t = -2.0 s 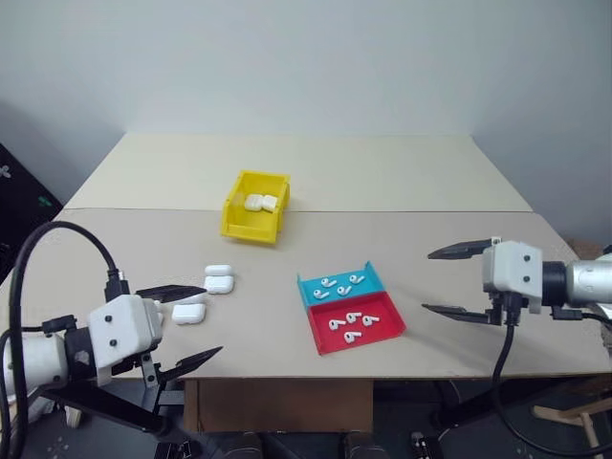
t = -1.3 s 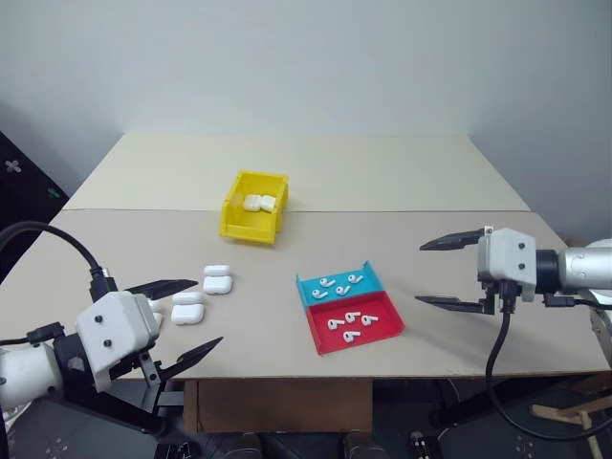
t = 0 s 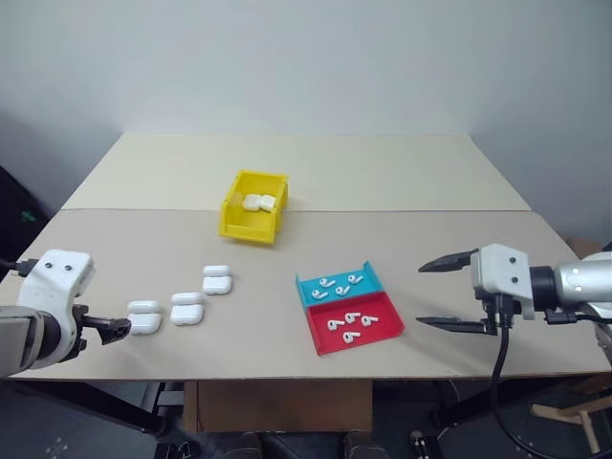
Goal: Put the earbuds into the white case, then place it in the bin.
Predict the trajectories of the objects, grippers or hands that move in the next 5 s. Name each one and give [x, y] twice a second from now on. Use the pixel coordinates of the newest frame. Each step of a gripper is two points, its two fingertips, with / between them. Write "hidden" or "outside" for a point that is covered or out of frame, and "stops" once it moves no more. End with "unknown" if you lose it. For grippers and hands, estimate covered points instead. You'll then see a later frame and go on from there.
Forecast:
white earbud case: [144, 317] [144, 317] [144, 317] [144, 317] [144, 317] [144, 317] [145, 317] [149, 317] [145, 313] [146, 290] [257, 251]
left gripper: [121, 323]/[130, 326] [135, 322]/[145, 327] [144, 320]/[155, 326] [153, 317]/[166, 325] [157, 310]/[171, 318] [160, 310]/[174, 319] [161, 312]/[175, 321] [163, 312]/[176, 322] [154, 310]/[164, 319] [150, 288]/[165, 299] [246, 243]/[275, 267]
right gripper: [418, 271]/[415, 318] [421, 278]/[417, 327] [425, 280]/[419, 327] [429, 281]/[421, 328] [432, 276]/[422, 323] [435, 280]/[425, 326] [436, 282]/[426, 328] [438, 277]/[427, 323] [438, 271]/[426, 317] [434, 259]/[423, 307] [422, 259]/[418, 310]

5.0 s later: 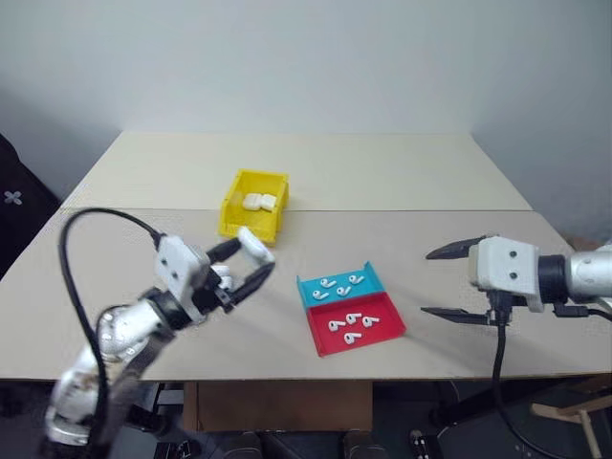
white earbud case: [255, 248] [272, 288] [271, 313] [272, 326] [273, 327] [274, 328] [274, 328] [280, 303] [303, 258] [306, 261] [309, 264]
white earbud: [369, 320] [369, 320] [369, 320] [369, 320] [369, 320] [369, 320] hidden [349, 236] [347, 220] [336, 231] [325, 241]
left gripper: [244, 240]/[273, 264] [263, 275]/[290, 304] [264, 296]/[287, 331] [267, 308]/[288, 346] [268, 308]/[288, 347] [269, 309]/[288, 347] [269, 309]/[288, 347] [272, 286]/[296, 322] [293, 248]/[322, 283] [296, 250]/[325, 287] [299, 252]/[328, 291]
right gripper: [426, 257]/[420, 309] [389, 278]/[396, 324] [373, 298]/[379, 327] [366, 308]/[371, 329] [366, 313]/[371, 330] [367, 315]/[370, 328] [367, 317]/[369, 326] [347, 229]/[344, 243] [342, 211]/[338, 228] [332, 221]/[328, 239] [321, 231]/[318, 249]

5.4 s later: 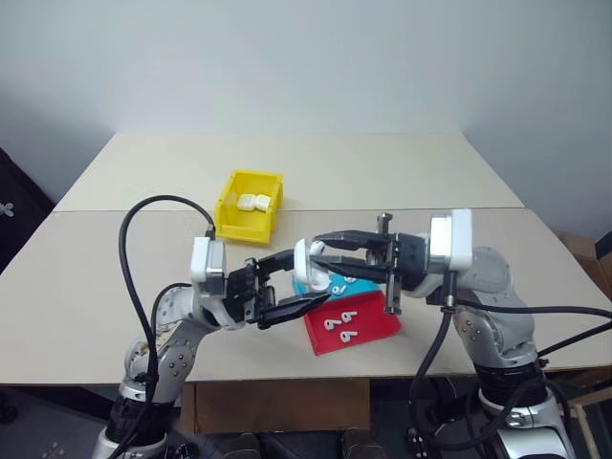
white earbud case: [312, 266] [300, 284] [284, 307] [272, 326] [271, 319] [271, 318] [273, 321] [274, 323] [276, 325] [279, 326] [281, 327]
white earbud: [317, 250] [304, 270] [288, 293] [275, 315] [275, 307] [274, 306] [276, 309] [277, 311] [280, 313] [282, 314] [285, 314]
left gripper: [302, 254]/[331, 294] [291, 271]/[318, 312] [276, 290]/[300, 332] [265, 308]/[287, 351] [264, 301]/[287, 341] [264, 300]/[287, 340] [266, 303]/[288, 343] [267, 304]/[288, 345] [270, 306]/[291, 347] stops
right gripper: [313, 239]/[310, 258] [323, 247]/[324, 267] [336, 255]/[342, 275] [345, 265]/[354, 283] [346, 270]/[354, 285] [346, 272]/[353, 286] stops

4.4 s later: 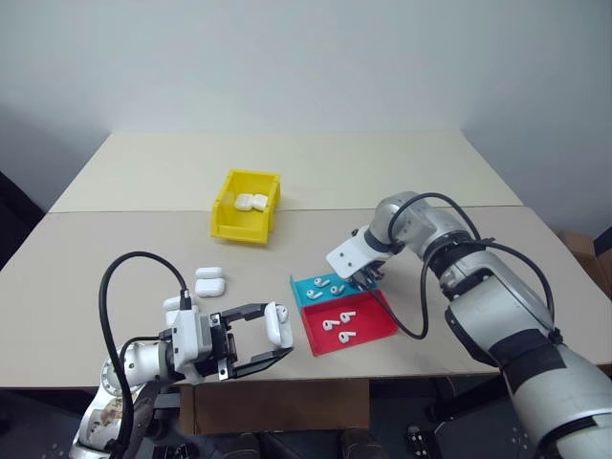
white earbud case: [278, 326] [280, 327] [282, 325] [287, 293] [300, 267] [313, 259] [311, 259] [311, 259] [310, 258] [309, 257] [316, 252]
white earbud: [282, 314] [284, 314] [286, 312] [289, 282] [303, 257] [315, 251] [314, 249] [314, 249] [314, 248] [313, 248] [320, 243]
white earbud: [350, 278] hidden hidden [355, 178] [344, 197] [321, 235] [323, 251] [319, 257] [319, 262] [318, 265] [325, 259]
left gripper: [272, 307]/[294, 348] [274, 308]/[295, 349] [275, 306]/[296, 346] [278, 277]/[302, 314] [290, 254]/[317, 289] [303, 249]/[331, 283] [301, 249]/[329, 283] [301, 249]/[328, 283] [301, 248]/[327, 282] [301, 248]/[326, 282] [307, 243]/[334, 275]
right gripper: [348, 275]/[352, 284] [349, 275]/[352, 283] [349, 274]/[352, 282] [351, 213]/[350, 224] [342, 192]/[337, 206] [320, 229]/[314, 243] [323, 245]/[317, 258] [320, 251]/[314, 265] [320, 254]/[312, 272] [321, 258]/[312, 280] [332, 227]/[326, 240]

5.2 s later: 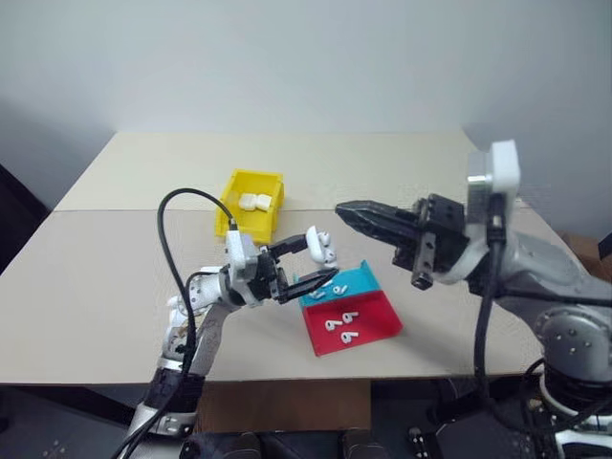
white earbud case: [321, 249] [332, 234] [330, 238] [329, 239] [328, 240] [319, 224] [303, 196] [288, 169] [271, 173] [253, 209] [252, 217]
white earbud: [324, 239] [335, 224] [332, 227] [333, 229] hidden hidden hidden hidden hidden hidden hidden
white earbud: [330, 255] [340, 238] [338, 241] [338, 242] hidden hidden hidden hidden hidden hidden hidden
left gripper: [312, 239]/[338, 271] [322, 225]/[342, 260] [320, 228]/[341, 264] [320, 230]/[340, 266] [320, 232]/[339, 267] [309, 216]/[331, 247] [292, 189]/[319, 214] [274, 161]/[307, 181] [257, 164]/[288, 174] [241, 198]/[269, 197] [256, 153]/[296, 164]
right gripper: [338, 205]/[336, 210] [303, 253]/[301, 258] [309, 256]/[307, 260] [313, 253]/[311, 257] [315, 253]/[313, 256] [326, 245]/[324, 249] [343, 232]/[341, 236] [360, 220]/[358, 223] [370, 230]/[368, 234] [377, 244]/[375, 248] [378, 255]/[376, 259]

